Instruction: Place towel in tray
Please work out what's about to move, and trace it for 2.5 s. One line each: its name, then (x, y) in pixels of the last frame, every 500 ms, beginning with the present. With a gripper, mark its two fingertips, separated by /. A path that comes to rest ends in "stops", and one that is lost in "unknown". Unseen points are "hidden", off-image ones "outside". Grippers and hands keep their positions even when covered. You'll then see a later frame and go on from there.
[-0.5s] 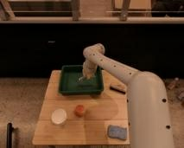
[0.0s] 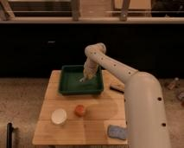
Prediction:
gray towel: (85, 79) (85, 80) (84, 82) (83, 83) (81, 84) (81, 85)
robot's right gripper: (87, 77)/(86, 77) (85, 79)/(84, 78) (84, 80)/(83, 80) (88, 83)/(80, 79) (91, 85)/(76, 77) (91, 84)/(76, 77)

